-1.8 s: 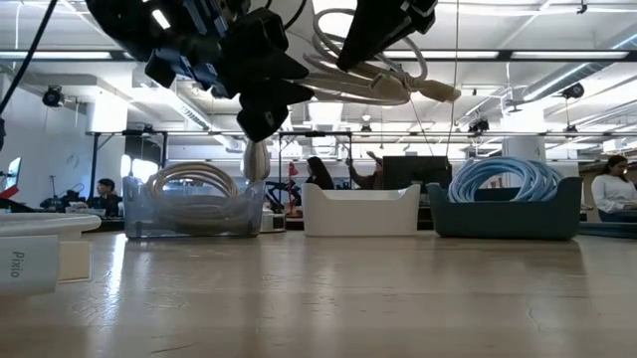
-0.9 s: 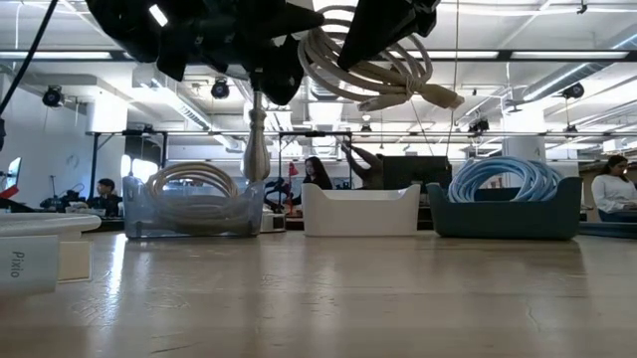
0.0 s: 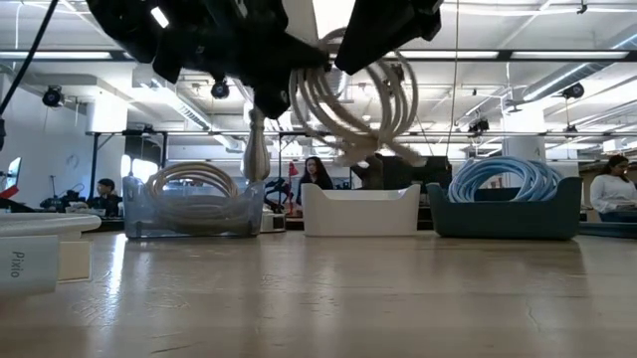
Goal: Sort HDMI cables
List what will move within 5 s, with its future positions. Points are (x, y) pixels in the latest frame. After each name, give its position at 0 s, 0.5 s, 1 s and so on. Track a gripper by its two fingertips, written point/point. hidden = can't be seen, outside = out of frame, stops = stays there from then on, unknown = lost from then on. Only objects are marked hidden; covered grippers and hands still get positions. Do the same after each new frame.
beige coiled HDMI cable: (354, 101) (308, 115) (261, 129) (215, 143) (210, 154) (209, 165) (203, 178) (199, 189) stops
robot's left gripper: (325, 64)/(323, 58) (278, 78)/(277, 74) (197, 86)/(196, 83) (198, 117)/(196, 115) (193, 131)/(192, 128) (174, 154)/(175, 153) (165, 152)/(166, 153) (164, 122)/(167, 123) (198, 76)/(206, 74) (230, 66)/(237, 66) (239, 78)/(246, 79)
robot's right gripper: (341, 68)/(347, 71) (340, 66)/(349, 71) (340, 66)/(348, 71) (340, 68)/(348, 72) (349, 86)/(356, 89) (343, 82)/(351, 86) (352, 83)/(361, 94) (435, 108)/(448, 122) outside outside outside

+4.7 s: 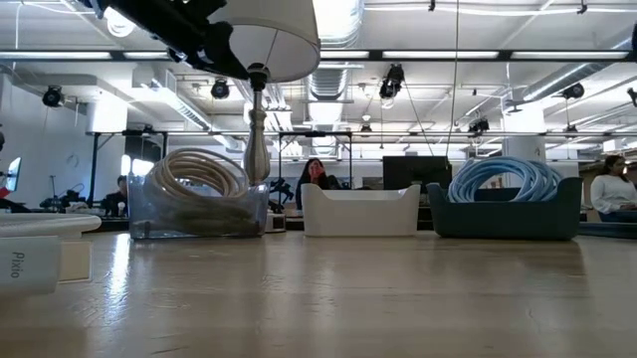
white coiled cable: hidden hidden (575, 181) (461, 97) (377, 79) (364, 141) (359, 186) (359, 203) stops
robot's left gripper: (236, 74)/(243, 74) (239, 78)/(246, 79) (238, 80)/(245, 81) (247, 78)/(253, 76) (252, 81)/(256, 74) (242, 108)/(248, 100) (239, 115)/(245, 107) (239, 115)/(245, 107) (241, 97)/(239, 84) (175, 84)/(153, 61) (86, 177)/(58, 149)
robot's right gripper: outside outside outside (373, 60)/(373, 62) (351, 102)/(353, 102) (333, 156)/(335, 156) (319, 189)/(324, 188) (317, 182)/(329, 179) (316, 115)/(326, 115) (352, 59)/(359, 65) (355, 63)/(362, 68)

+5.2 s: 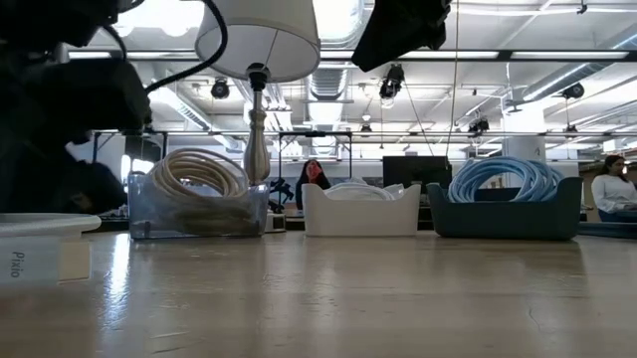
white Pixio coiled cable: (30, 251) (79, 226) (128, 201) (265, 134) (351, 130) (360, 160) (352, 184) (350, 192) stops
robot's left gripper: (34, 220)/outside outside (95, 212)/(90, 210) (289, 104)/(288, 103) (331, 109)/(333, 108) (333, 150)/(335, 151) (328, 170)/(331, 171) (325, 160)/(333, 164) (302, 126)/(307, 128) (269, 68)/(270, 68) (205, 78)/(205, 78)
robot's right gripper: (356, 64)/(362, 69) (357, 65)/(362, 69) (356, 64)/(361, 68) (363, 66)/(369, 71) (442, 92)/(451, 95) (467, 128)/(478, 130) (460, 122)/(469, 124) (460, 122)/(468, 124) (441, 94)/(445, 96) (415, 50)/(417, 51) (413, 44)/(414, 43)

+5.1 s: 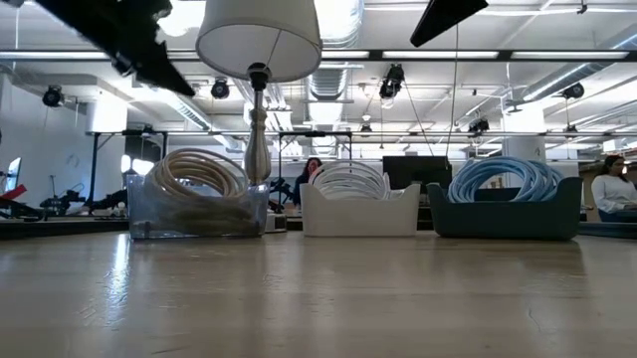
robot's left gripper: (194, 88)/(194, 88) (178, 100)/(178, 100) (170, 40)/(170, 40) (171, 51)/(171, 51) (169, 62)/(169, 62) (169, 75)/(169, 75) stops
robot's right gripper: (414, 44)/(413, 43) (419, 39)/(419, 39) (454, 43)/(454, 46) (485, 25)/(483, 30) (496, 32)/(493, 38) (515, 43)/(513, 49) (530, 44)/(523, 49) (508, 72)/(503, 76) (509, 83)/(504, 86) (511, 89)/(504, 92) (510, 89)/(505, 92)

